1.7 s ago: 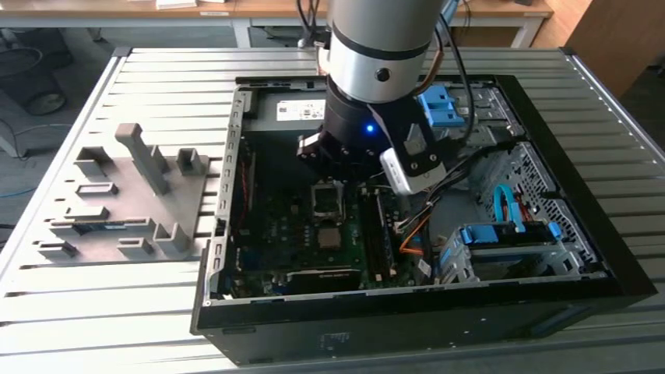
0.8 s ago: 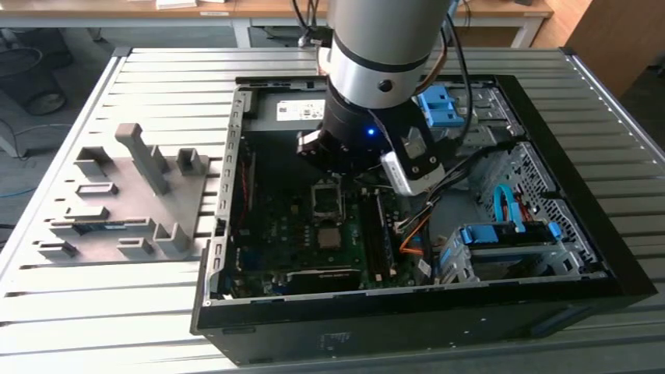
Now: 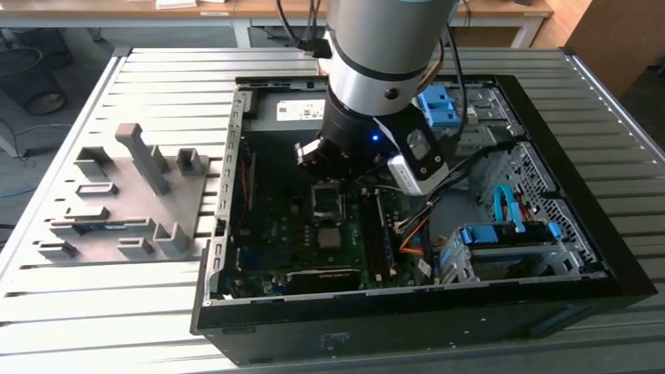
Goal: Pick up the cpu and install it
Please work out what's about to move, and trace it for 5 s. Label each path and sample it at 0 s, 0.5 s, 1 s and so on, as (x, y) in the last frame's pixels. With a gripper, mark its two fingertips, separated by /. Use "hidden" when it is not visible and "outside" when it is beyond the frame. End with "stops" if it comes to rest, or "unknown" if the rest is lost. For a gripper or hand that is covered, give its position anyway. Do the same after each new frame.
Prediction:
gripper: (344, 189)/(344, 189) (343, 190)/(343, 190) (341, 191)/(341, 192) (340, 193)/(340, 193) (339, 194)/(339, 194) (338, 195)/(338, 195) (337, 196)/(337, 196) stops

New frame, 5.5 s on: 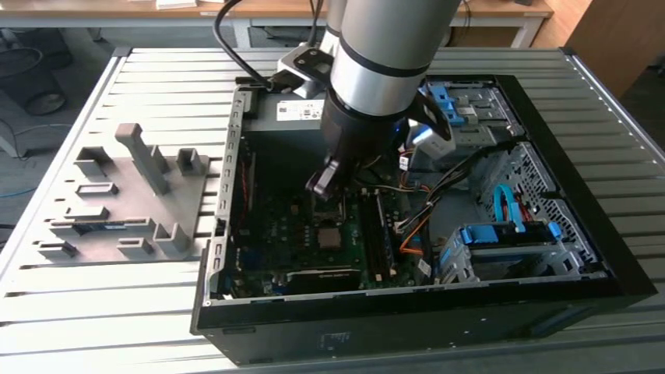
gripper: (335, 201)/(335, 201) (335, 202)/(335, 202) (335, 203)/(335, 203) (335, 204)/(334, 204) (334, 195)/(334, 195) (334, 189)/(334, 189) (335, 189)/(335, 189) (335, 187)/(335, 187) (335, 187)/(335, 187) (339, 187)/(339, 187) (354, 187)/(354, 187)

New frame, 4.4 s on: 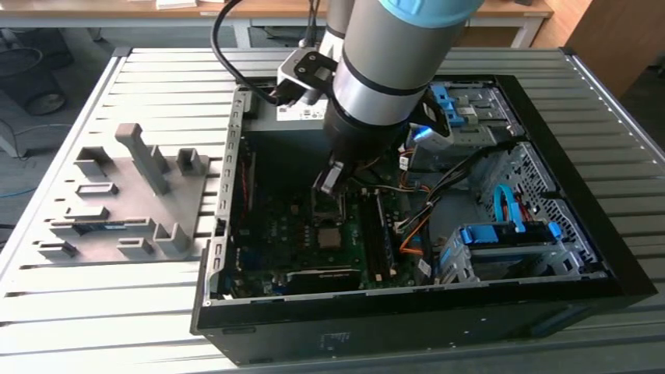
gripper: (337, 187)/(337, 187) (351, 187)/(351, 187) (364, 187)/(364, 187) (368, 186)/(368, 186) (368, 186)/(368, 186) (368, 187)/(368, 187) (370, 185)/(370, 186) (373, 184)/(373, 184) (376, 185)/(376, 185) stops

